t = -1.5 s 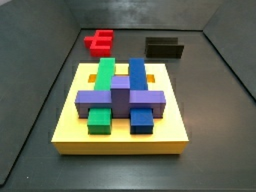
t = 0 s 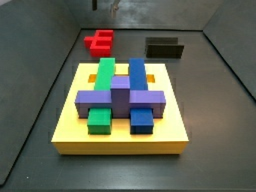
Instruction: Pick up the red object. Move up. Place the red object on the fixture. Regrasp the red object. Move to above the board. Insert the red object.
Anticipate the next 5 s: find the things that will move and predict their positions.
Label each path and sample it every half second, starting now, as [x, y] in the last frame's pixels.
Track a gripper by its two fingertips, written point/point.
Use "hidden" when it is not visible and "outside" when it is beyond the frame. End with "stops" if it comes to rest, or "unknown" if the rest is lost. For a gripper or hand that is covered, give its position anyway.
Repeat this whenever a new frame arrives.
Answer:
robot gripper: [113, 17]/[94, 10] [108, 26]/[96, 18] [103, 36]/[98, 25] [91, 39]/[93, 29] [84, 43]/[90, 32] [84, 47]/[90, 35] [85, 49]/[90, 37] [86, 49]/[90, 38] [87, 46]/[89, 41] [88, 44]/[90, 40] [88, 42]/[90, 37]

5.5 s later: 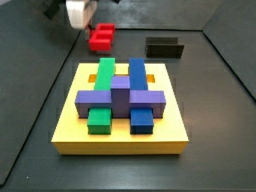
red three-pronged block: [101, 37] [102, 32] [109, 31] [116, 30] [119, 26] [117, 24] [116, 22] [116, 20] [123, 16] [135, 13] [144, 12]
robot gripper: [87, 40]/[90, 35] [88, 35]/[90, 30] [94, 34]/[95, 29] [102, 33]/[100, 28] [108, 30]/[102, 26] [112, 29]/[103, 26] [116, 28]/[104, 26] [121, 27]/[109, 25] [130, 22]/[117, 21] [142, 17]/[129, 16] [153, 14]/[139, 13]

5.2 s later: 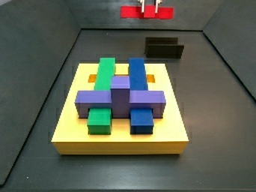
red three-pronged block: [147, 12] [154, 19] [162, 25] [168, 31] [168, 35] [165, 39] stops
robot gripper: [156, 13]/[142, 12] [164, 18]/[150, 17] [172, 22]/[158, 22] [179, 27]/[165, 27] [177, 31]/[164, 31] [181, 31]/[158, 31] [187, 28]/[158, 29] [191, 26]/[163, 27] [195, 23]/[167, 26] [193, 20]/[165, 23] [190, 18]/[163, 22]

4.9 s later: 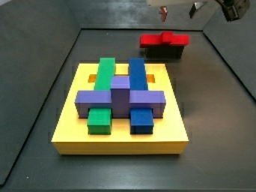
red three-pronged block: [164, 40] [164, 40] [164, 40] [164, 40] [164, 40] [164, 40] [164, 40] [164, 39] [164, 39] [165, 38] [166, 33]
robot gripper: [190, 18]/[163, 22] [188, 20]/[161, 23] [185, 26]/[158, 28] [182, 32]/[154, 34] [181, 37]/[153, 38] [180, 38]/[152, 39] [177, 38]/[156, 39] [174, 38]/[160, 38] [173, 38]/[161, 38] [174, 37]/[161, 37] [175, 31]/[162, 31]

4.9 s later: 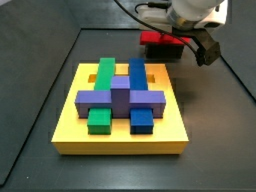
red three-pronged block: [165, 38] [172, 13] hidden hidden hidden [160, 2] [144, 6] [131, 13] [131, 27] [130, 42] [124, 46]
robot gripper: [174, 37]/[161, 37] [182, 8]/[168, 8] outside outside outside outside outside outside outside [141, 30]/[120, 30] [134, 35]/[114, 35]

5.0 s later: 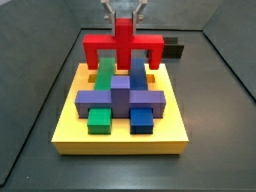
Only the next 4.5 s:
red three-pronged block: [124, 46] [124, 48] [124, 48] [122, 50] [119, 52] [120, 55] [120, 57] [120, 60] [121, 64] [122, 69]
robot gripper: [134, 35]/[114, 35] [134, 38]/[114, 38] [134, 37]/[114, 37] [132, 39]/[112, 39] [129, 41]/[109, 41] [130, 45]/[110, 45] [129, 47]/[110, 47] [130, 51]/[111, 51] [131, 55]/[113, 55] [132, 61]/[114, 61]

